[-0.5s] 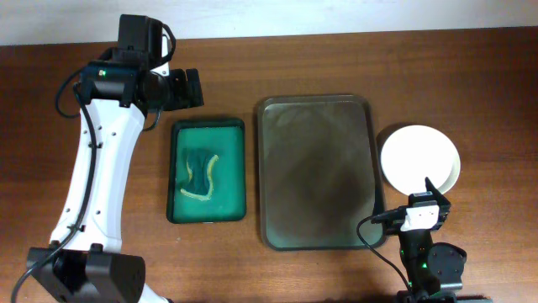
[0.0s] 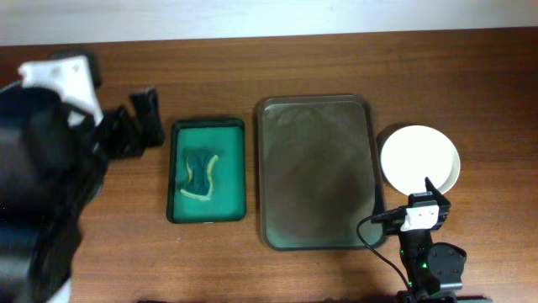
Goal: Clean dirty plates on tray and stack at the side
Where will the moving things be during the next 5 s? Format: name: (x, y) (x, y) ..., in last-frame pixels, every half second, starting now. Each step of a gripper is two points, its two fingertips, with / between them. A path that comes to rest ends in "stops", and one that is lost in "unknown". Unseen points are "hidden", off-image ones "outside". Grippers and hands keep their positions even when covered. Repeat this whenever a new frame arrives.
robot's left gripper: (91, 103)/(152, 92) (100, 212)/(157, 202) (108, 178)/(166, 192) (144, 190)/(186, 188) stops

